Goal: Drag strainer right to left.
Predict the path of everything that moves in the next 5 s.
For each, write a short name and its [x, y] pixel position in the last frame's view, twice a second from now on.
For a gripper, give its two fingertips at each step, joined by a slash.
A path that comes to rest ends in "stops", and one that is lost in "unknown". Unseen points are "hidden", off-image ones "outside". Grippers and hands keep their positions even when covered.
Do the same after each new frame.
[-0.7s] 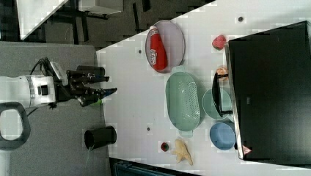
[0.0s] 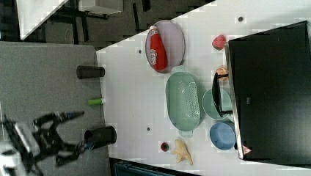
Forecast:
green strainer: [183, 102] [183, 102] [183, 102] [183, 102] [179, 102] [174, 103] [169, 105] [162, 108] [154, 109] [146, 110] [139, 111]
black robot gripper: [84, 113]/[93, 145] [116, 105]/[123, 133] [148, 97]/[154, 121] [180, 90]/[184, 108] [177, 92]/[181, 110] [172, 94]/[176, 112] [168, 97]/[170, 114] [159, 99]/[161, 116] [149, 100]/[151, 117] [140, 101]/[142, 118] [134, 102]/[136, 118]

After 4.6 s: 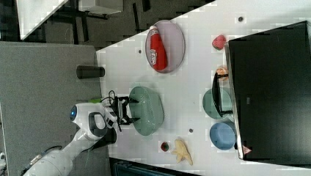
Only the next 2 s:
green strainer: [145, 110] [139, 111] [132, 111] [126, 111] [126, 111]
black robot gripper: [139, 102]/[140, 118] [134, 102]/[135, 118] [129, 102]/[130, 117] [124, 102]/[125, 117] [129, 106]/[130, 121]

